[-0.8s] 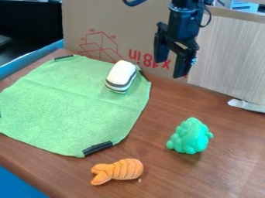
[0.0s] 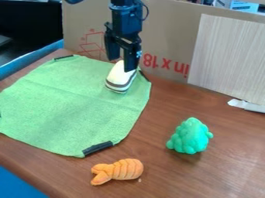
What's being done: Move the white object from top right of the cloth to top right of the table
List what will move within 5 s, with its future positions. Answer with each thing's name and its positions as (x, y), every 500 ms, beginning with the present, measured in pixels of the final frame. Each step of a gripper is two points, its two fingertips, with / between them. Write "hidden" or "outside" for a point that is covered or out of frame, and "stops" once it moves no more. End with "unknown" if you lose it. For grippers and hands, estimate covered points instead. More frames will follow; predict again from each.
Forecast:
white plush with brown stripes: (121, 76) (121, 76) (121, 76) (118, 76) (115, 76) (117, 77) (137, 79) stops
green cloth with taped corners: (74, 104) (74, 104) (74, 104) (74, 104) (74, 104) (75, 104) (81, 105) stops
black robot gripper: (113, 59)/(130, 70) (116, 62)/(133, 73) (117, 68)/(135, 79) (112, 68)/(127, 78) (108, 69)/(120, 76) (111, 70)/(120, 76) (137, 64)/(141, 66) (140, 61)/(146, 63) (129, 55)/(139, 59) (123, 56)/(139, 64) (130, 64)/(145, 73)

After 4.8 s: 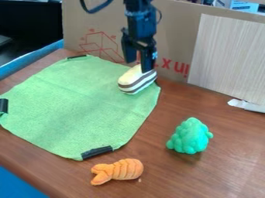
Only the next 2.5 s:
white plush with brown stripes: (137, 79) (136, 79) (135, 79) (143, 72) (160, 73) (178, 89)
black robot gripper: (131, 62)/(147, 72) (128, 67)/(142, 75) (125, 72)/(137, 79) (134, 65)/(145, 73) (150, 66)/(163, 75) (168, 81)/(184, 91)

